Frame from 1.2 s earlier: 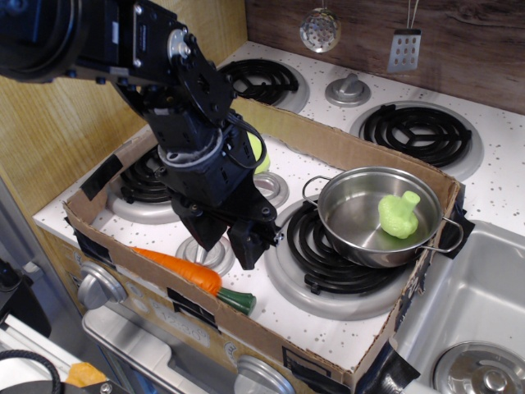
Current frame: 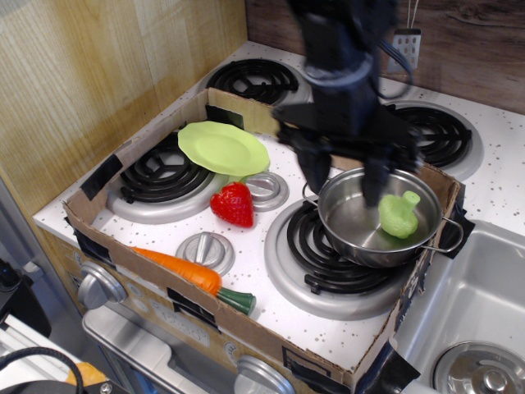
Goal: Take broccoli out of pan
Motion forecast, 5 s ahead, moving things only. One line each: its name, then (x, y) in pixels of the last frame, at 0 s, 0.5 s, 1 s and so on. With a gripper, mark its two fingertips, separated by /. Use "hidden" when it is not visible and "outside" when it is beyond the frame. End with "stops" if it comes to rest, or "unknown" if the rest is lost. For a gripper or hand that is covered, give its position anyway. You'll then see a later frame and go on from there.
green toy broccoli: (399, 215) (399, 215) (399, 215) (399, 215) (399, 215) (397, 215) (394, 215) (390, 192) (345, 172) (240, 183) (175, 210)
black robot gripper: (317, 193)/(372, 205) (350, 171)/(414, 184) (384, 149)/(457, 163) (374, 167)/(445, 185) (365, 185)/(432, 208) (369, 199)/(420, 219) (381, 212)/(409, 221) (376, 188)/(406, 195) (330, 167)/(360, 174) (224, 177)/(249, 184) (158, 205)/(178, 213)

